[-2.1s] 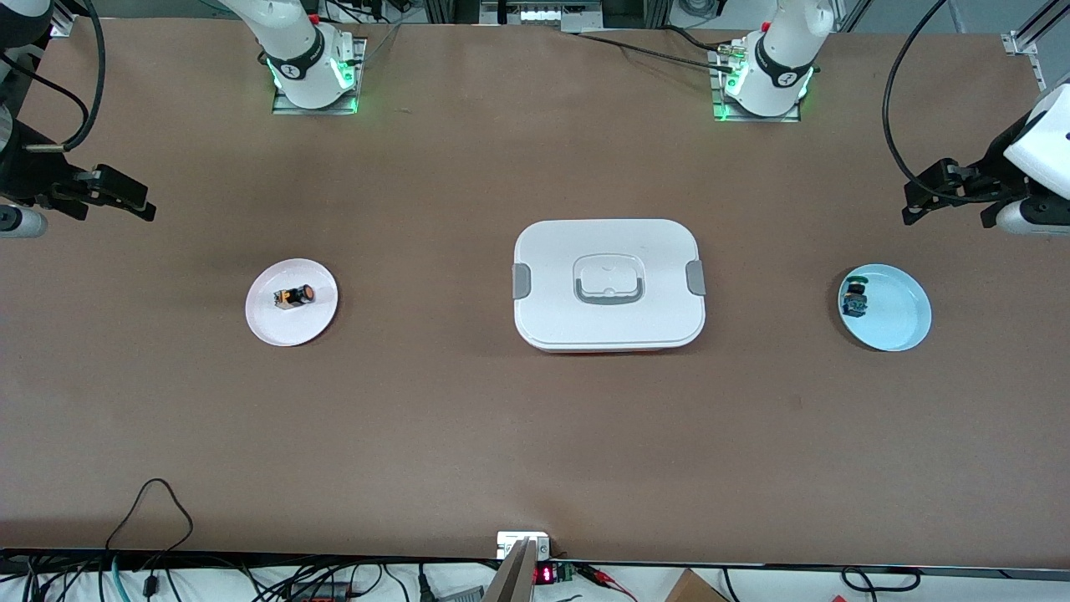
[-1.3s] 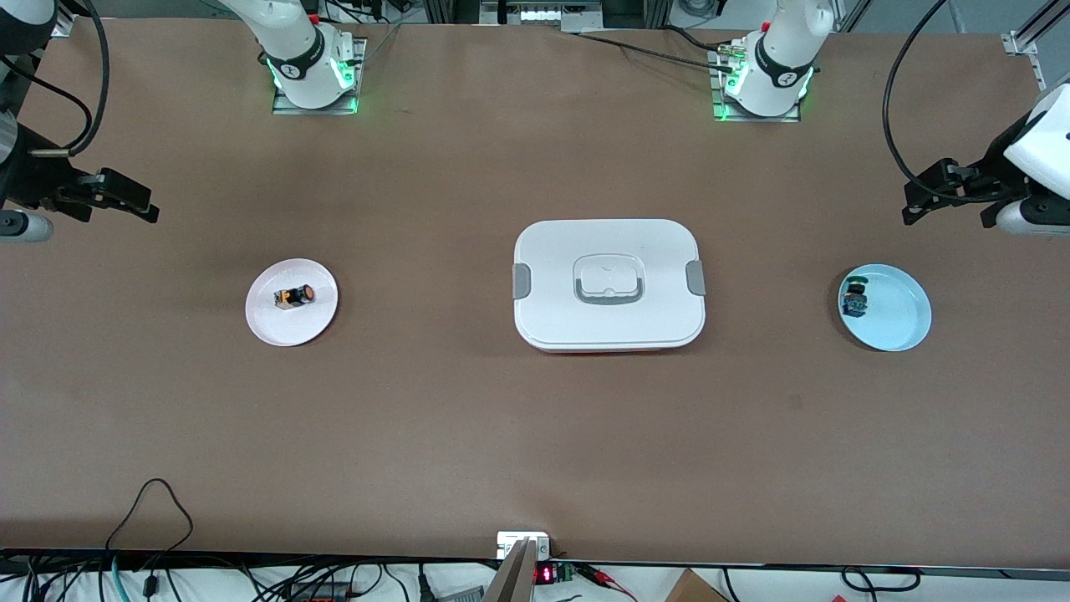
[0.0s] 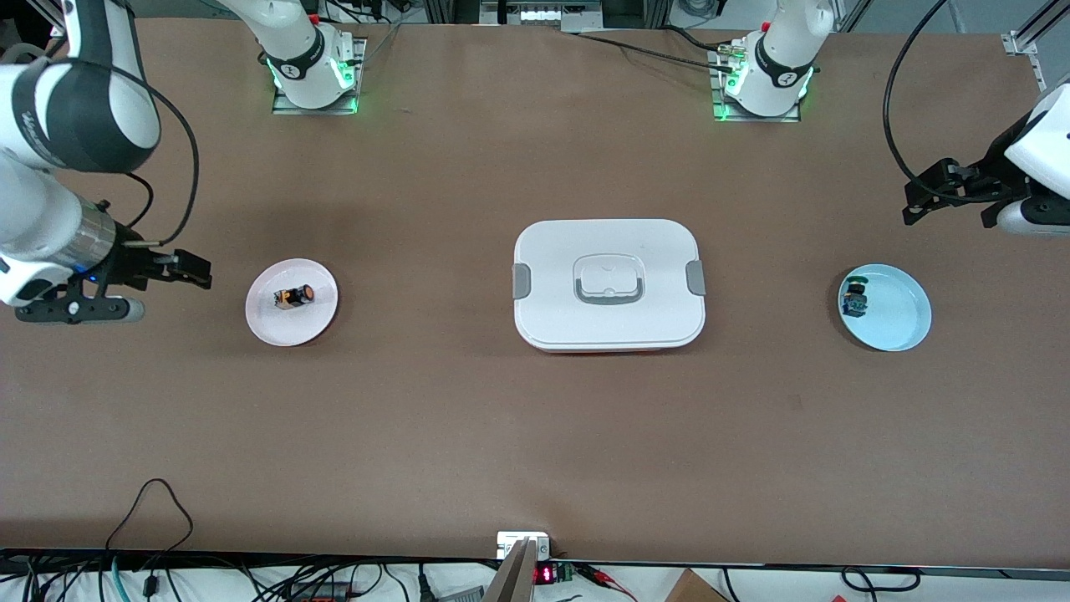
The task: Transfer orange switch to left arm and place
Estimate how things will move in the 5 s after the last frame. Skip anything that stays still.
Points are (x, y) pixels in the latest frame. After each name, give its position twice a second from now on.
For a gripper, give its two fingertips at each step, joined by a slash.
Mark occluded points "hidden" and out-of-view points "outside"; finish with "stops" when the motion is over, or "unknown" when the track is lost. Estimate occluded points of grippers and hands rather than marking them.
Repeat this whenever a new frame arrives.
robot's right gripper: (147, 284)/(206, 283) (182, 299)/(235, 298) (218, 297)/(267, 295) (244, 297)/(290, 289) (258, 293)/(300, 283) (266, 296)/(306, 287) (269, 300)/(309, 291) (272, 300)/(311, 291) (274, 299)/(313, 290) (275, 299)/(314, 290) (282, 298)/(311, 292)

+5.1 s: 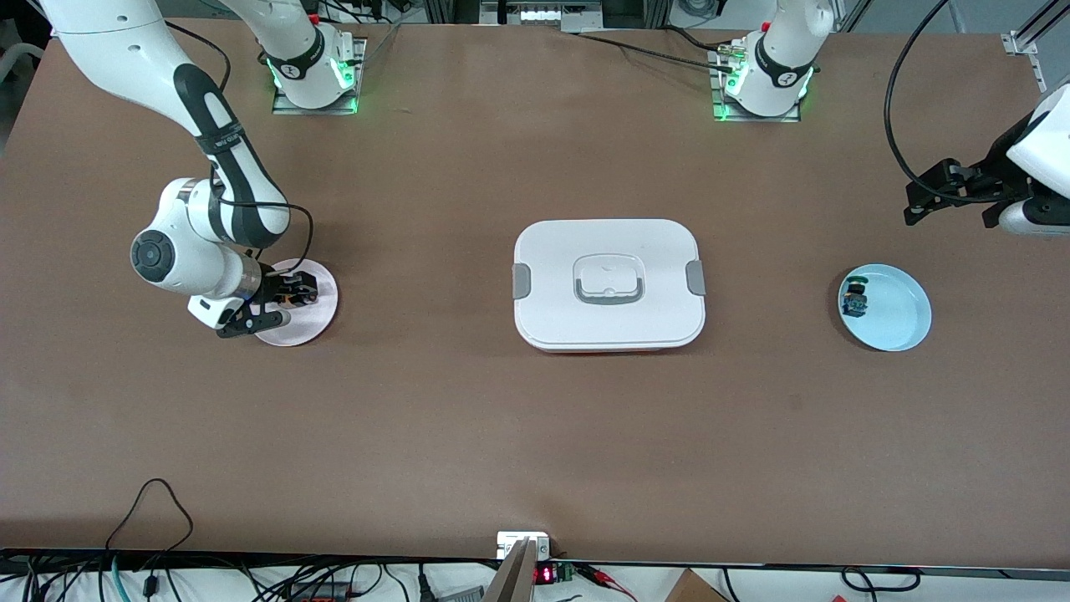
orange and black switch: (294, 296) (289, 296) (265, 296) (262, 293) (303, 268) (383, 213) (459, 168) (513, 153) (558, 145) (588, 148) (596, 153)
robot's left gripper: (909, 219)/(982, 221) (910, 219)/(982, 221) (911, 219)/(983, 221) (911, 219)/(983, 221) (913, 219)/(985, 221) (909, 222)/(981, 224) (908, 237)/(978, 239) (910, 210)/(977, 211) (847, 142)/(879, 159) (727, 151)/(730, 161) (639, 158)/(646, 166)
robot's right gripper: (283, 299)/(312, 292) (278, 302)/(307, 294) (248, 299)/(280, 288) (240, 308)/(277, 292) (286, 283)/(324, 258) (365, 228)/(397, 192) (458, 181)/(474, 135) (525, 152)/(535, 100) (566, 168)/(571, 114) (598, 166)/(600, 112) (606, 172)/(607, 119)

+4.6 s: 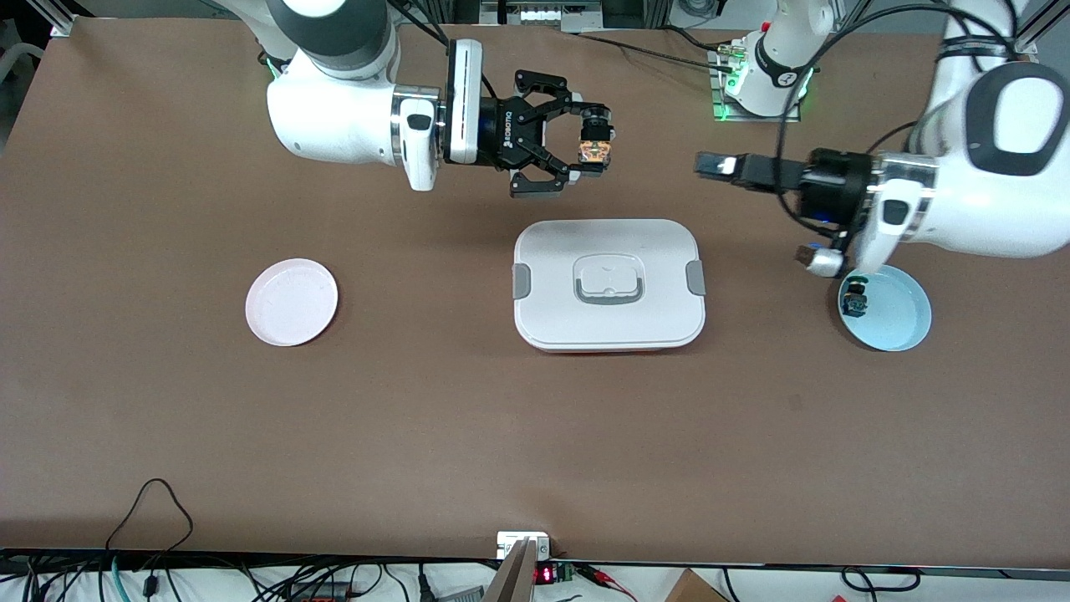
orange and black switch: (594, 149) (597, 154) (599, 156) (597, 161) (597, 161) (633, 170) (669, 179) (705, 189) (790, 216) (876, 252) (903, 297)
robot's left gripper: (701, 159)/(703, 166) (637, 155)/(644, 165) (615, 143)/(626, 161) (597, 136)/(610, 153) (596, 143)/(602, 150) (596, 143)/(602, 150) (619, 146)/(623, 153) (706, 167)/(710, 175) (788, 201)/(798, 204) (875, 243)/(892, 243) (908, 291)/(926, 292)
robot's right gripper: (601, 167)/(602, 113) (606, 172)/(607, 119) (609, 173)/(610, 121) (606, 179)/(608, 127) (606, 179)/(608, 127) (603, 183)/(606, 124) (598, 188)/(602, 119) (568, 214)/(575, 142) (498, 238)/(498, 170) (416, 262)/(415, 195) (396, 262)/(401, 199)

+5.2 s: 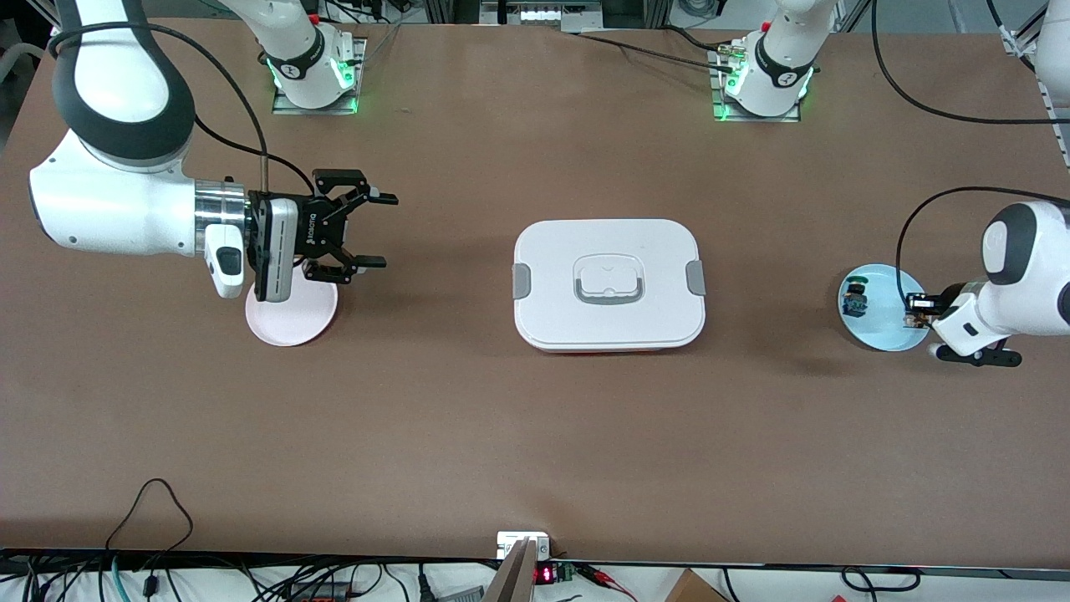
robot's left gripper: (908, 306)/(926, 307) (901, 312)/(918, 313) (896, 311)/(921, 314) (894, 320)/(942, 325) (947, 323)/(1006, 333) (973, 323)/(1041, 344) (946, 300)/(1018, 326) (947, 252)/(1017, 266) (921, 209)/(987, 213) stops
robot's right gripper: (385, 260)/(396, 202) (339, 252)/(368, 211) (281, 237)/(326, 212) (191, 237)/(250, 220) (129, 231)/(191, 232) (89, 215)/(154, 220) (104, 217)/(167, 221) (82, 205)/(148, 209) (84, 207)/(150, 210) (96, 207)/(161, 207) (102, 209)/(166, 208)

